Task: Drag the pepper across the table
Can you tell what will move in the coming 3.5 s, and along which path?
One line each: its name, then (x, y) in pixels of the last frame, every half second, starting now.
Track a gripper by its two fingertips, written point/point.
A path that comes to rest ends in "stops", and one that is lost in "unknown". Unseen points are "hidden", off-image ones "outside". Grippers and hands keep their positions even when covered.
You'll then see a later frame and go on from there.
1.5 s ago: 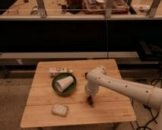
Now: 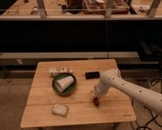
dark red pepper: (95, 100) (100, 101) (105, 103) (108, 105) (112, 107) (116, 108) (120, 110) (124, 113)
robot's right gripper: (94, 98)/(93, 98) (97, 99)/(96, 98) (103, 100)/(102, 100) (107, 103)/(106, 103) (111, 105)/(110, 105) (116, 106)/(115, 105) (119, 108)/(118, 107) (124, 110)/(122, 110)

